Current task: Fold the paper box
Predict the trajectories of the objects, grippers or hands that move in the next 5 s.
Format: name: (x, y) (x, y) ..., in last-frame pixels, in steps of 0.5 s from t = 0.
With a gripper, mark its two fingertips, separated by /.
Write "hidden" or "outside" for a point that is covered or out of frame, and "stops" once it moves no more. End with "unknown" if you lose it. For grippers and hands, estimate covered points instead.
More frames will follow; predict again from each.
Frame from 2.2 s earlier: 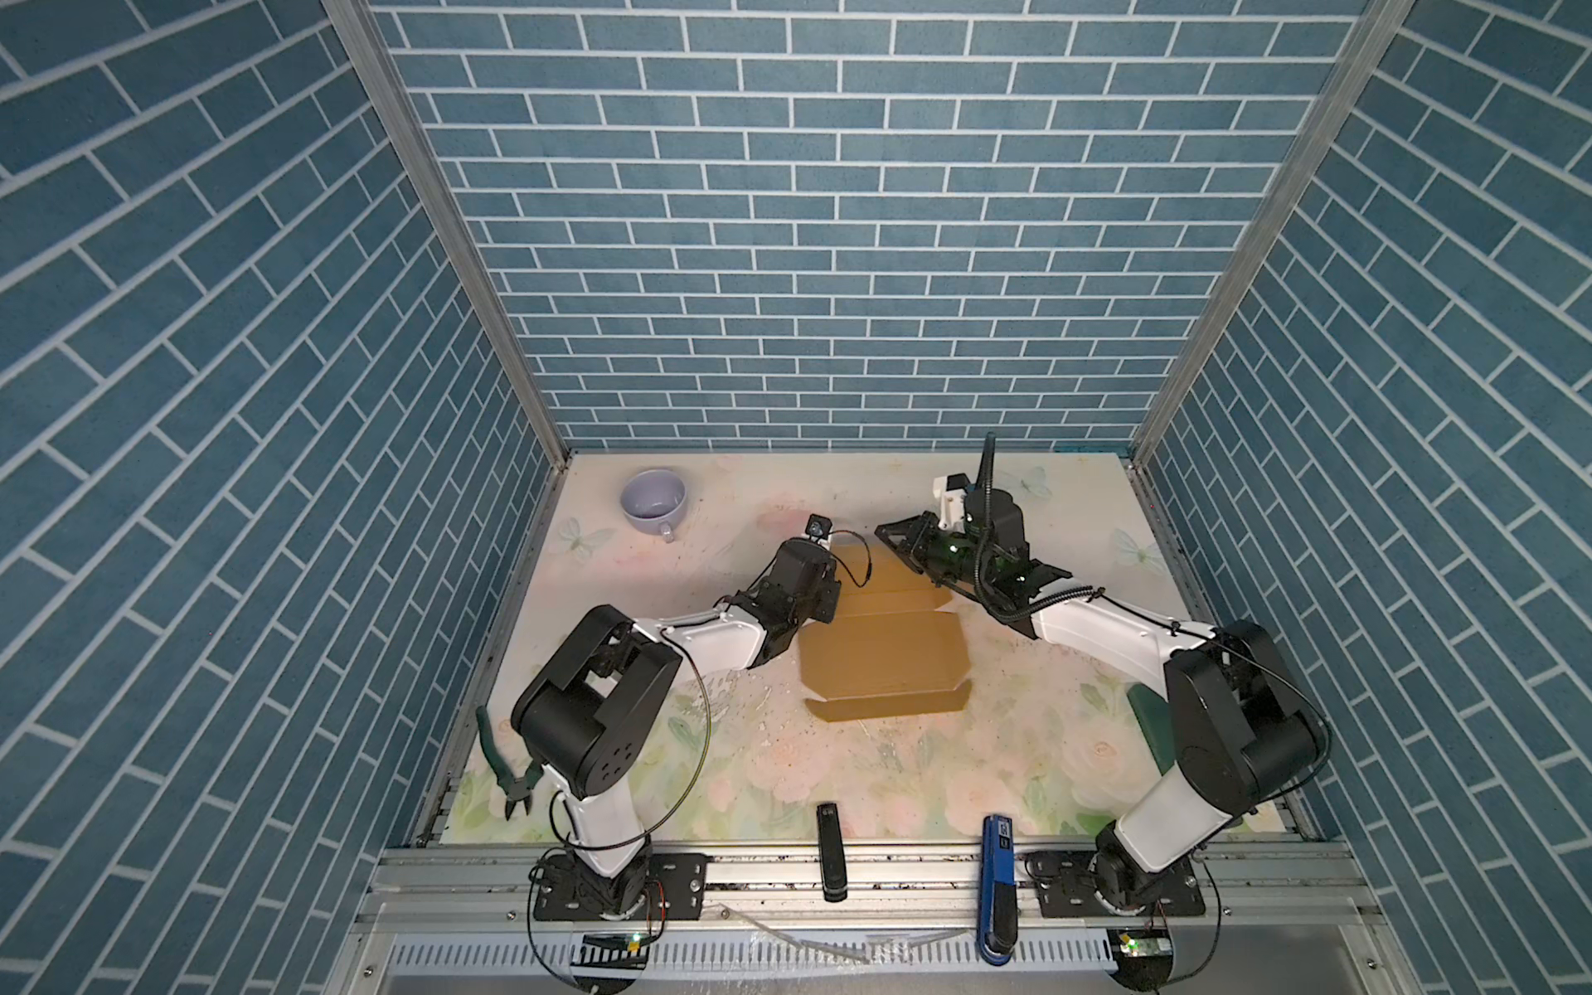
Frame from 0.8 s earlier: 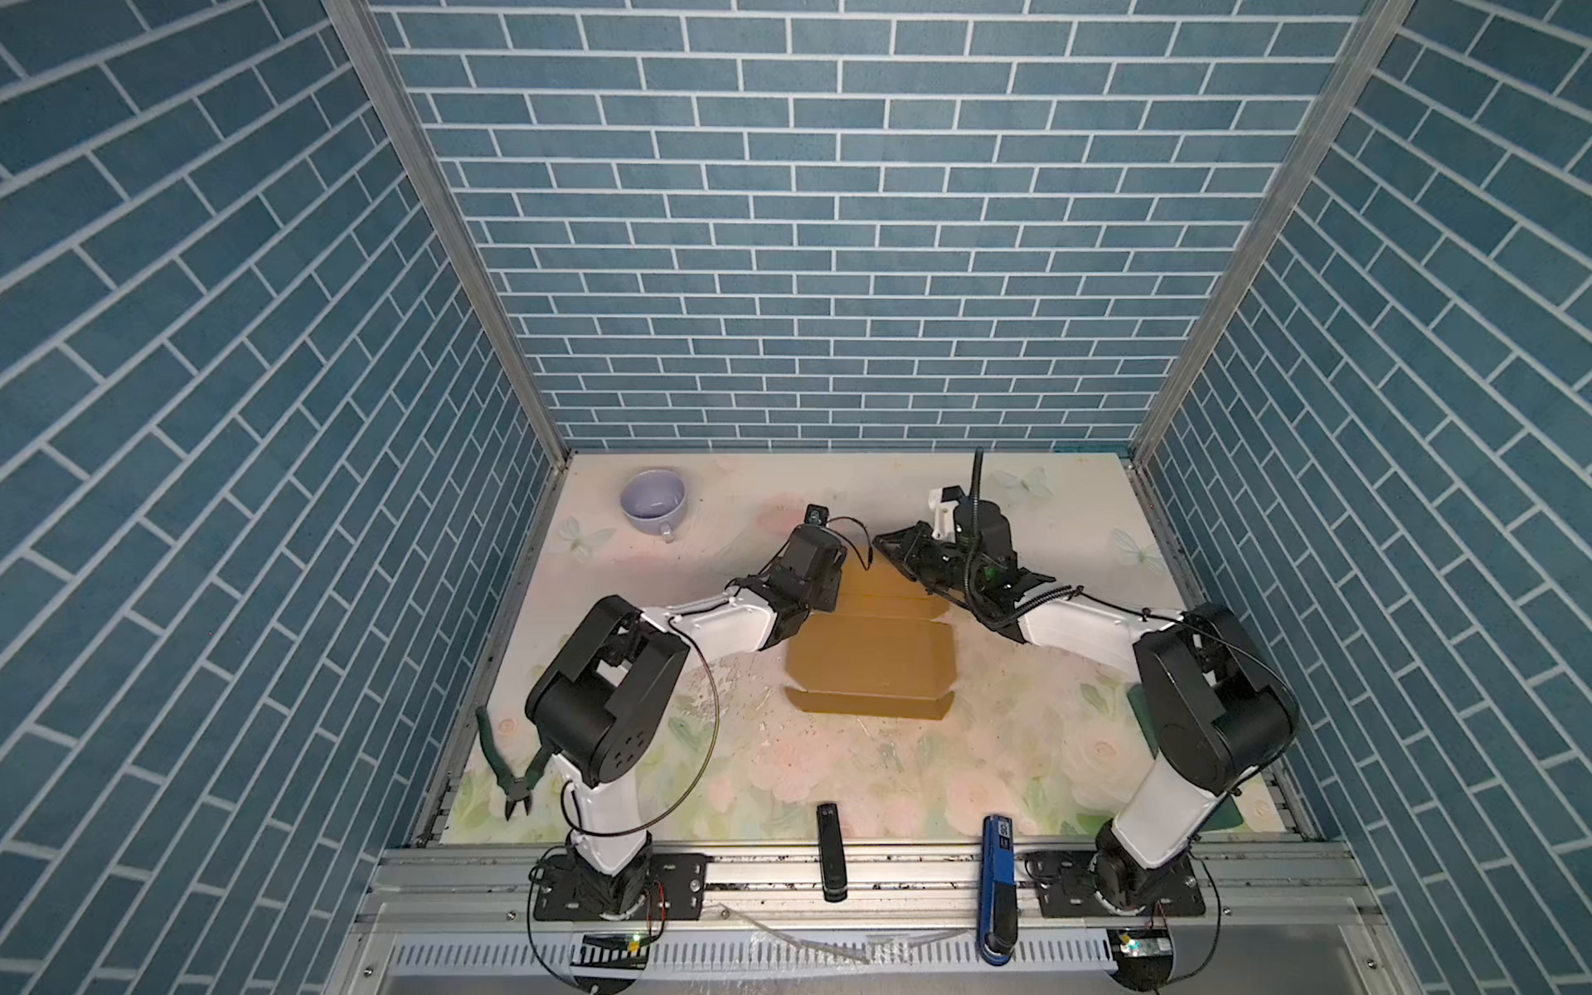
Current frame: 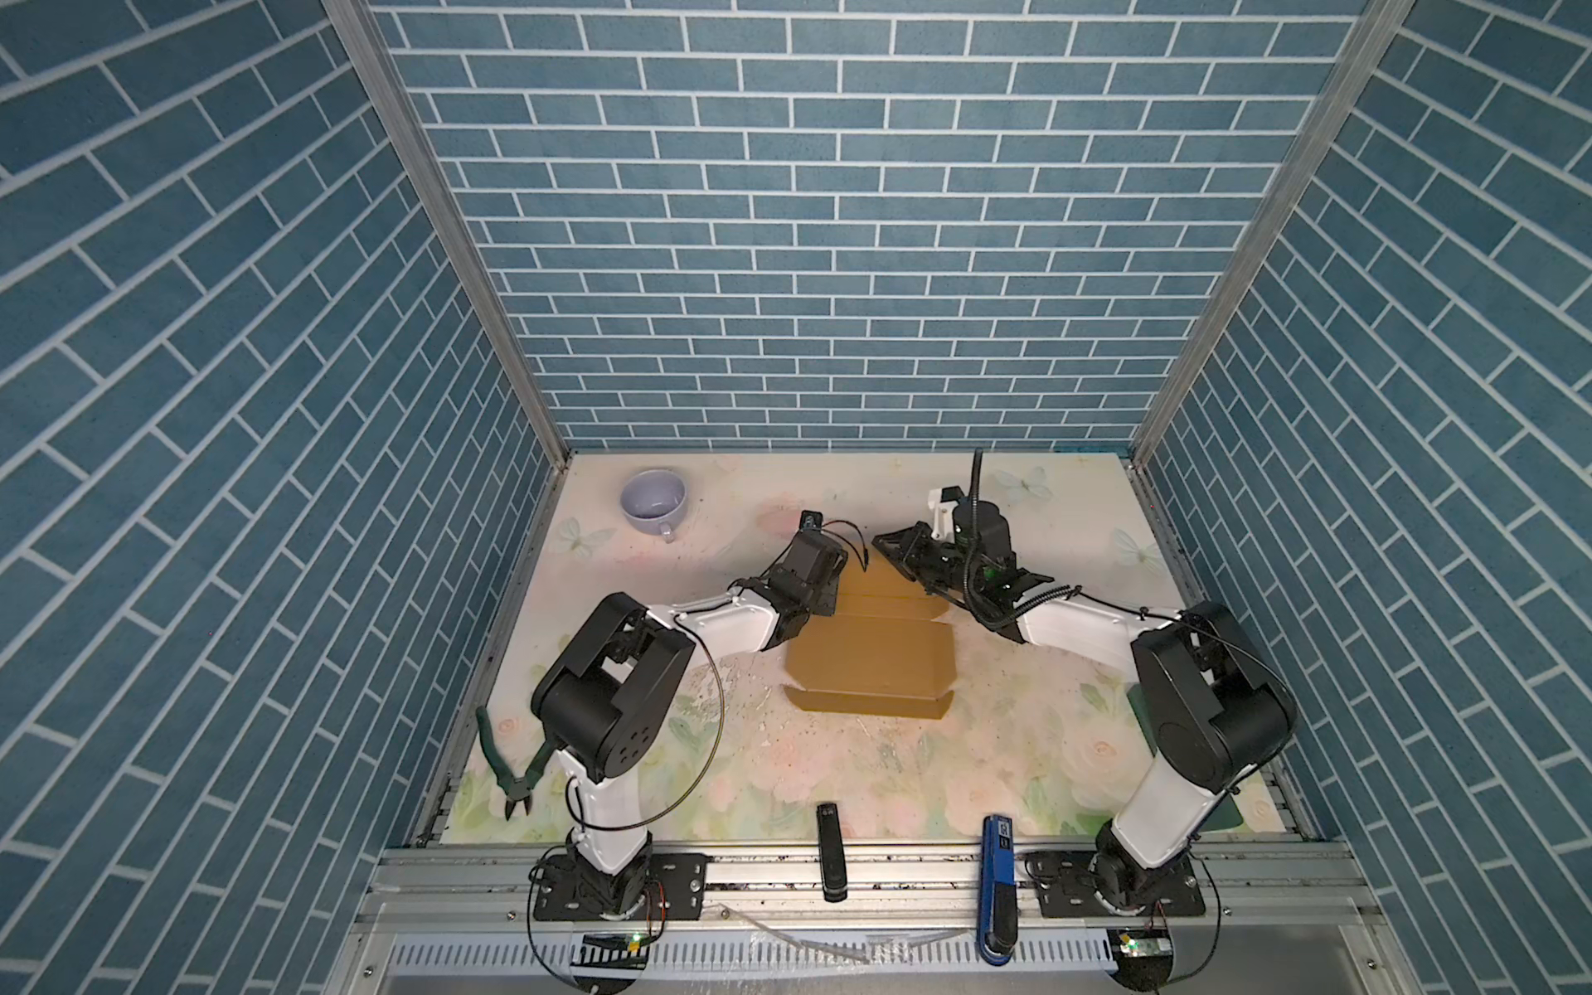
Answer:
robot's right gripper: (874, 540)/(875, 542) (885, 529)/(896, 538) (936, 532)/(959, 541) (925, 567)/(953, 576) (908, 560)/(935, 569) (892, 545)/(912, 556) (927, 555)/(952, 565) (933, 608)/(961, 612) (918, 618)/(945, 620) (909, 617)/(934, 620) (893, 618)/(916, 619)

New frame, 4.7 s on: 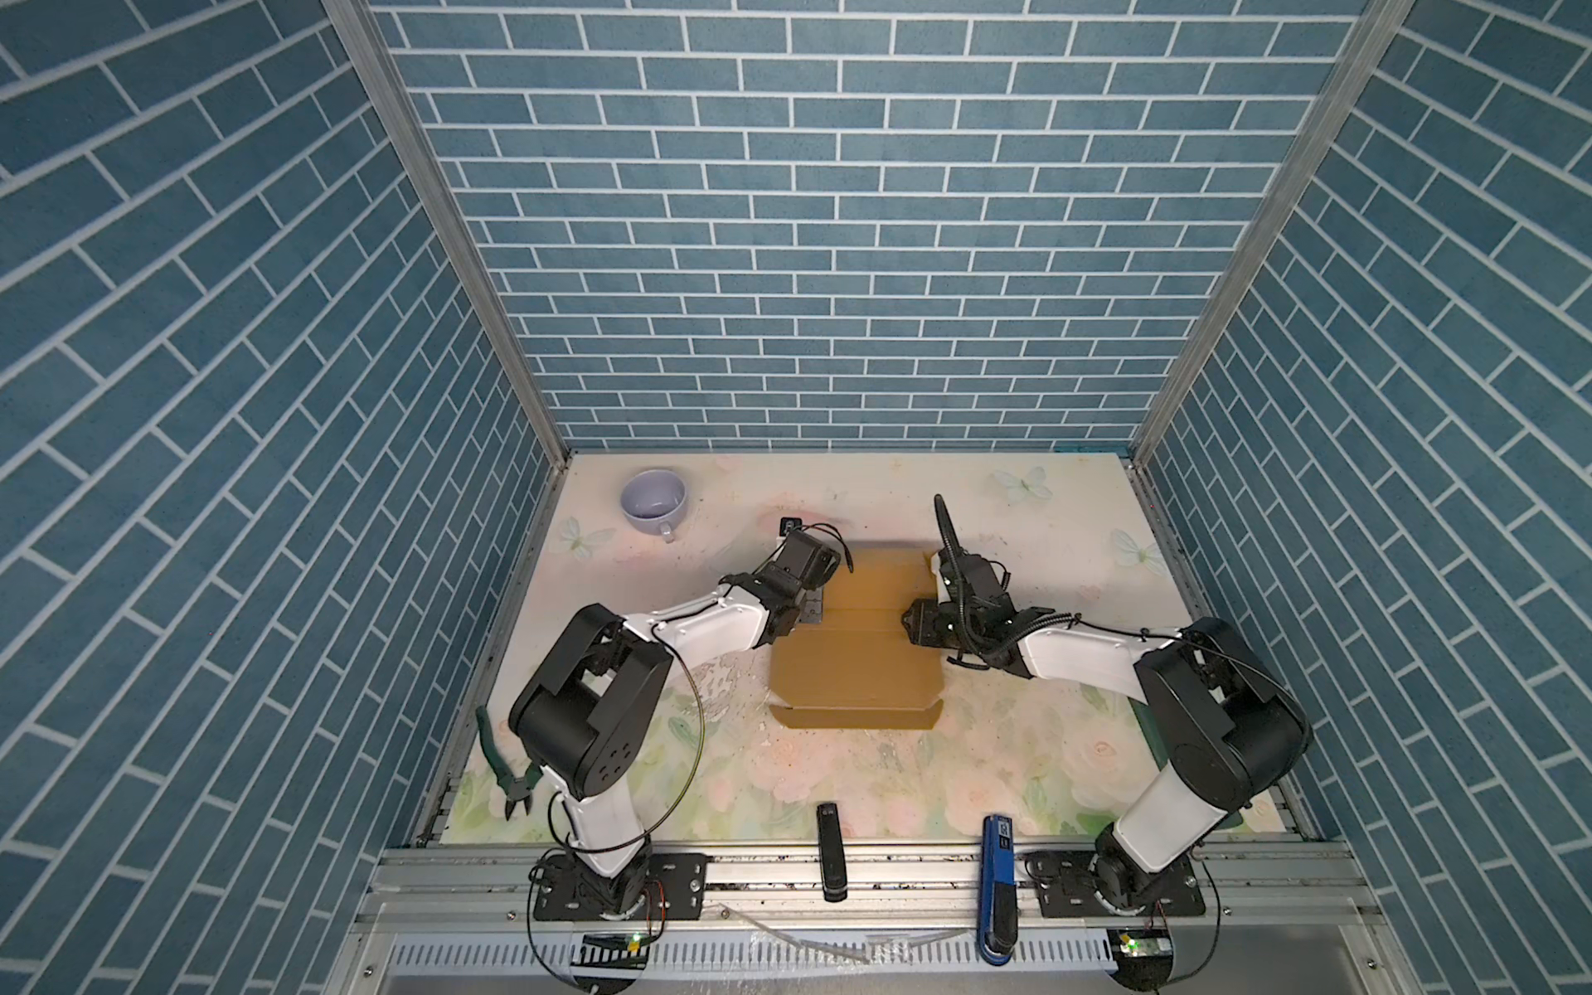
robot's right gripper: (902, 619)/(927, 622) (887, 616)/(909, 617) (923, 602)/(948, 601) (1006, 573)/(1035, 579) (970, 575)/(993, 577) (957, 577)/(979, 576) (966, 573)/(990, 574) (933, 608)/(940, 608) (910, 650)/(914, 650) (913, 670)/(915, 670) (907, 675)/(909, 675)

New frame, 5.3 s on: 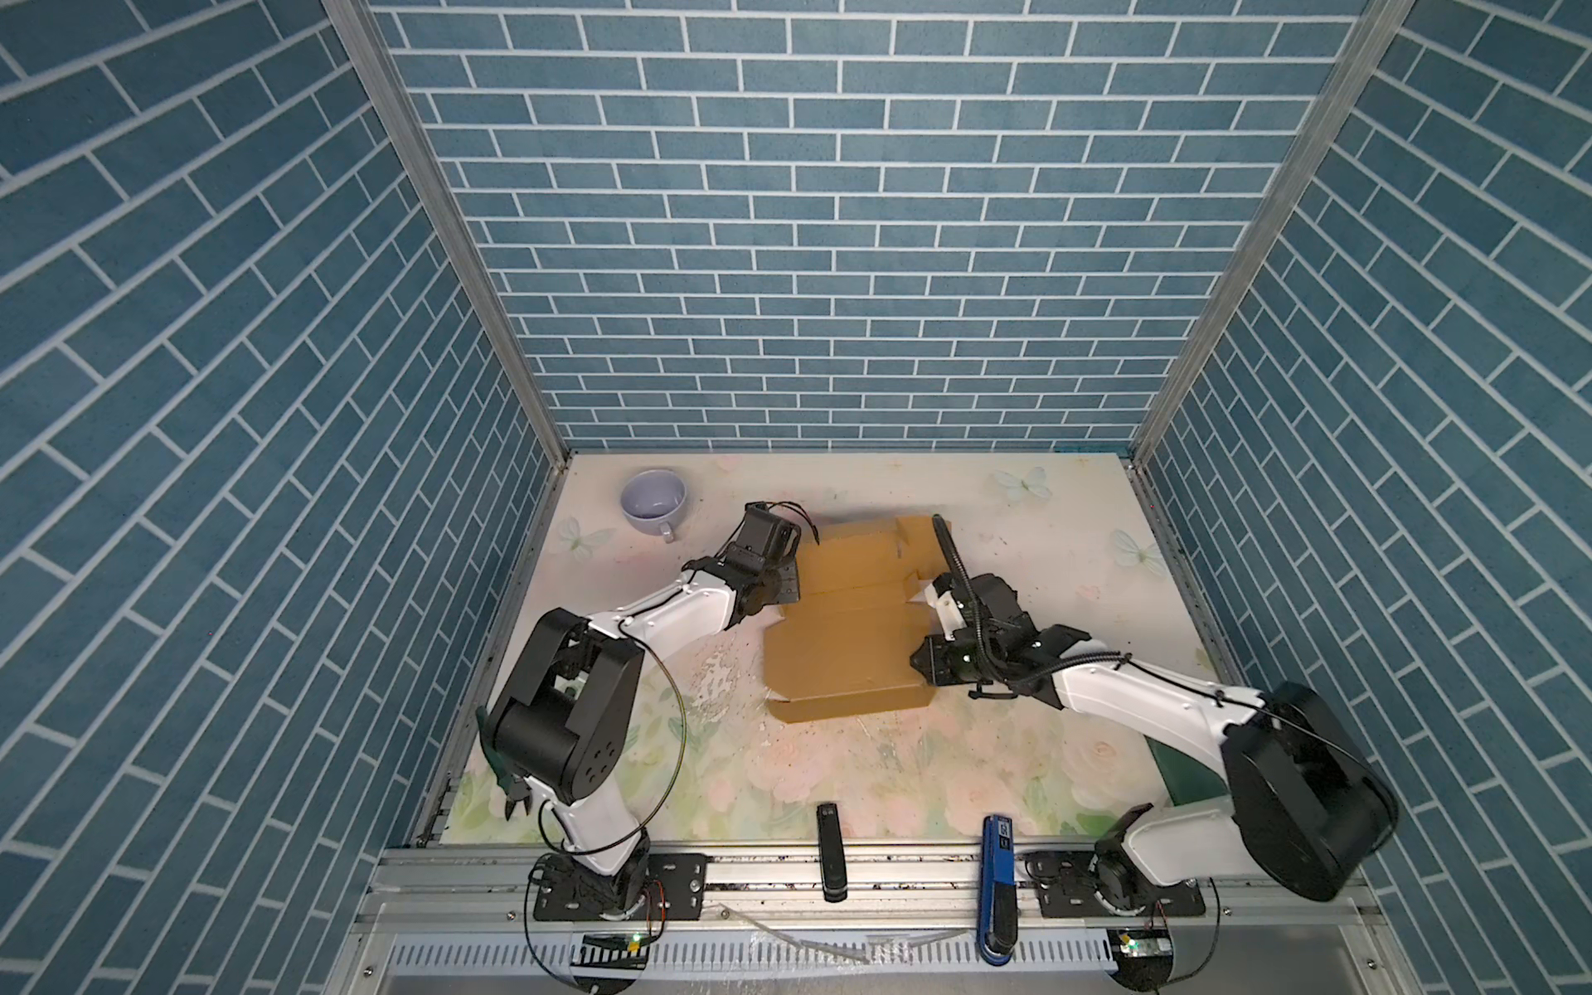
robot's right gripper: (912, 660)/(920, 660) (993, 559)/(1014, 561) (962, 563)/(980, 563) (936, 557)/(951, 554) (924, 564)/(940, 559) (914, 576)/(929, 571) (906, 572)/(924, 565) (899, 581)/(918, 572) (902, 573)/(926, 564) (900, 572)/(928, 565) (914, 572)/(930, 569)

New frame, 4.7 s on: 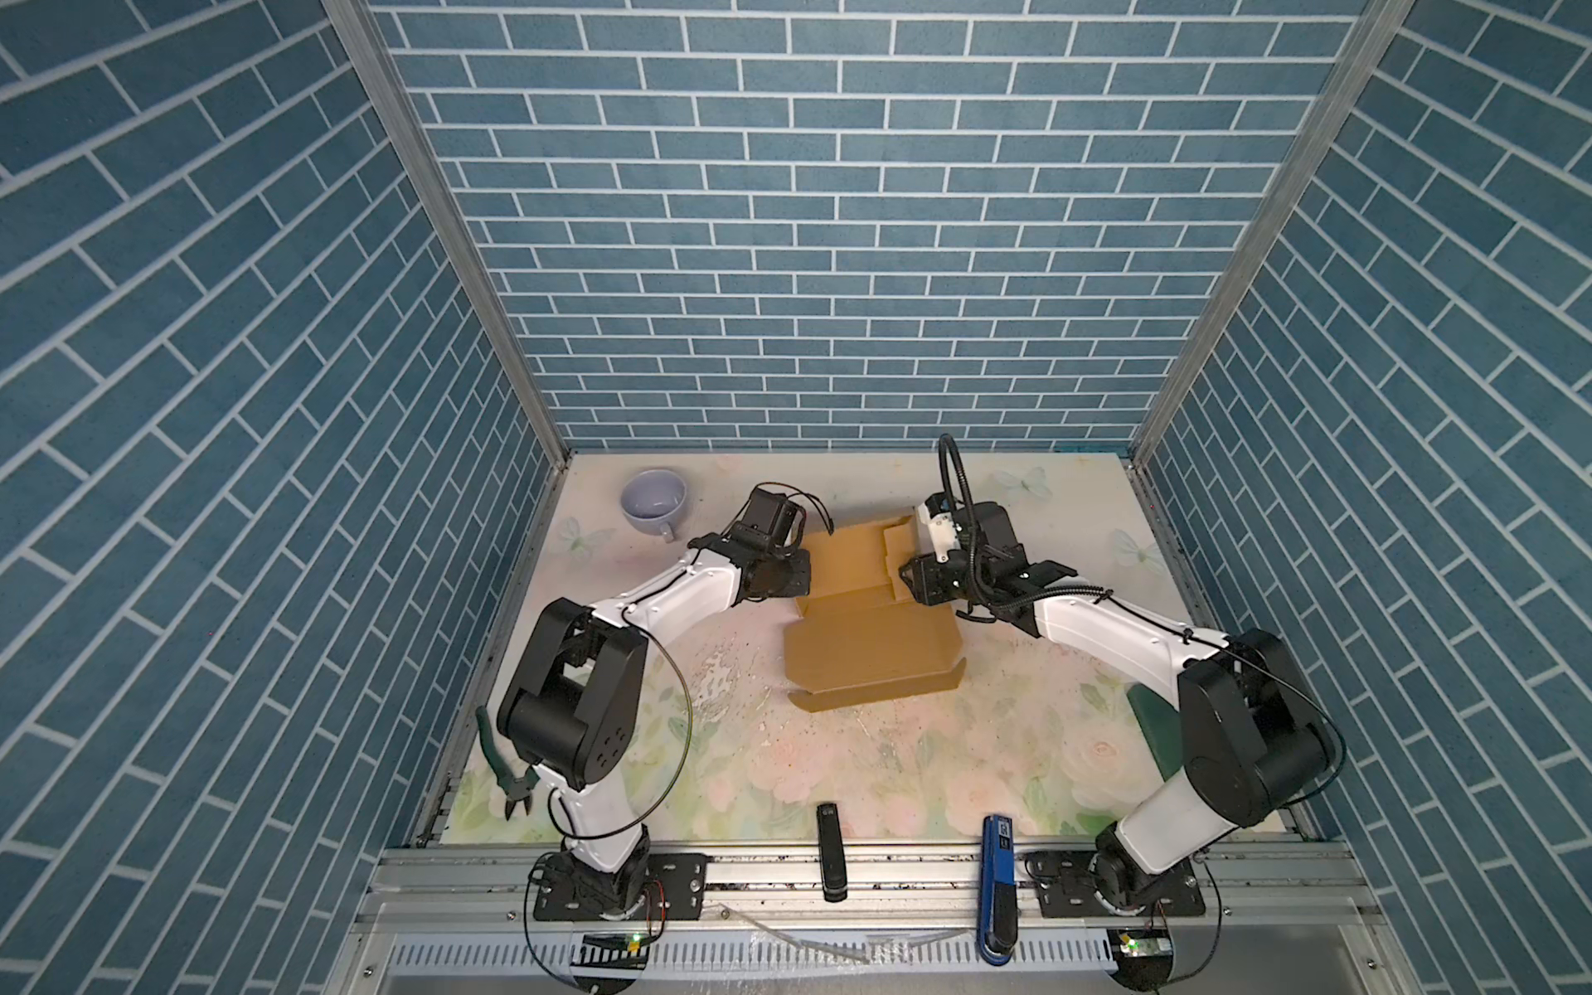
robot's right gripper: (903, 570)/(928, 565) (914, 572)/(933, 569) (901, 576)/(925, 569) (905, 563)/(920, 559) (904, 561)/(921, 556) (895, 556)/(914, 550) (898, 555)/(909, 552) (890, 552)/(908, 546) stops

